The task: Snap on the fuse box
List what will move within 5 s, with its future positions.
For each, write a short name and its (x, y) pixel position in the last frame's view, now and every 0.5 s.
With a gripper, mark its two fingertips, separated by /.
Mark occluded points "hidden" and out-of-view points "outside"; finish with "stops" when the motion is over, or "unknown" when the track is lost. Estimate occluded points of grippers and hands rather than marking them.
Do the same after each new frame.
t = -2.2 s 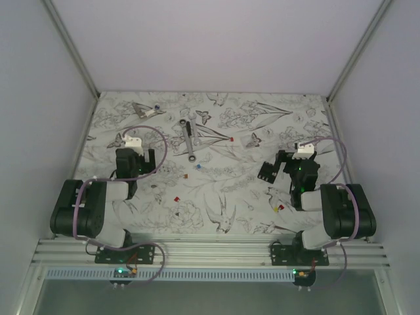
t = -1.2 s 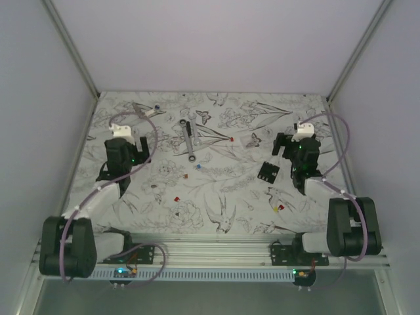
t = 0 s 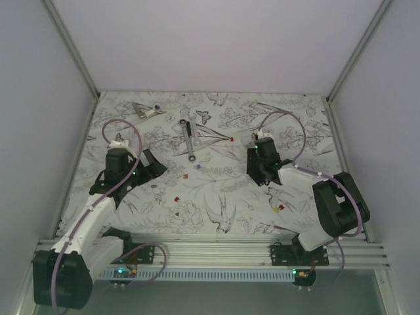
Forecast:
black fuse box: (261, 175) (258, 178) (254, 179) (241, 182) (229, 183) stops
robot's left gripper: (147, 176)/(165, 168) (151, 177)/(169, 170) (153, 180)/(171, 172) (155, 180)/(173, 173) (162, 182)/(179, 177) (178, 168)/(190, 171) (185, 172)/(195, 175) (186, 182)/(197, 186) (185, 177)/(196, 181) (190, 180)/(197, 183) (192, 181)/(196, 182)
robot's right gripper: (248, 168)/(260, 167) (241, 173)/(260, 170) (243, 177)/(258, 174) (231, 180)/(242, 177) (218, 179)/(235, 175) (237, 173)/(257, 168) stops

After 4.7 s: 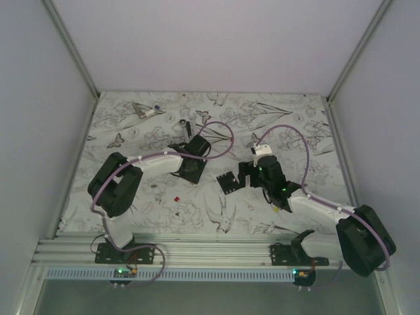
robot's left gripper: (191, 180)/(196, 183) (192, 181)/(196, 182) (195, 172)/(202, 175) (191, 180)/(201, 182) (192, 180)/(200, 182) (193, 181)/(201, 183) (195, 181)/(200, 182) (195, 181)/(201, 183) (195, 181)/(201, 184) (196, 182)/(200, 183) (202, 170)/(206, 170)
robot's right gripper: (239, 175)/(259, 171) (238, 176)/(258, 171) (234, 172)/(253, 168) (233, 173)/(252, 169) (234, 173)/(253, 169) (234, 174)/(253, 169) (235, 173)/(254, 169) (235, 173)/(254, 169) (235, 173)/(254, 169) (234, 172)/(253, 168) (227, 173)/(243, 168)

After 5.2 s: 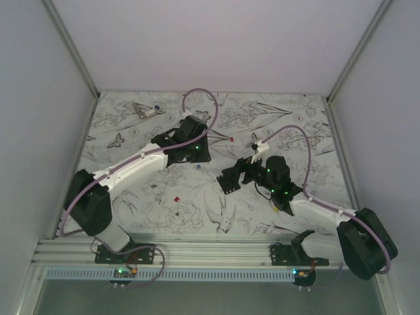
small orange fuse: hidden hidden hidden hidden hidden (220, 163) (218, 172) (218, 174) (219, 175) hidden hidden
robot's left gripper: (206, 159)/(210, 159) (213, 156)/(216, 155) (217, 156)/(221, 155) (220, 157)/(224, 156) (218, 157)/(225, 156) (211, 154)/(217, 160) (213, 169)/(216, 175) (217, 175)/(218, 178) stops
robot's right gripper: (223, 171)/(235, 164) (213, 169)/(220, 163) (215, 163)/(219, 161) (217, 162)/(218, 161) (217, 162)/(217, 162) (216, 168)/(216, 168) (214, 178)/(214, 178) (214, 181)/(214, 181) (214, 181)/(214, 181) (214, 181)/(214, 181) (214, 183)/(214, 178)

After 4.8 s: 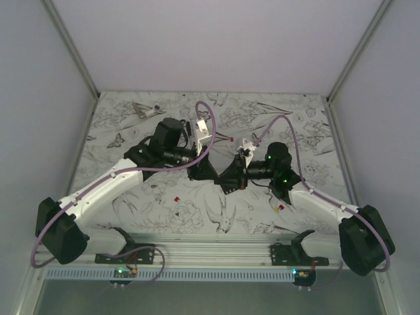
robot's left gripper: (218, 176)/(218, 178) (208, 167)/(209, 168) (203, 174)/(204, 174) (208, 177)/(209, 177) (209, 176)/(210, 177) (216, 174)/(217, 174) stops
robot's right gripper: (214, 182)/(214, 182) (218, 174)/(223, 168) (239, 173)/(244, 172) (234, 181)/(237, 180) (226, 186)/(229, 185) (238, 175)/(248, 174) (248, 176)/(267, 177) stops

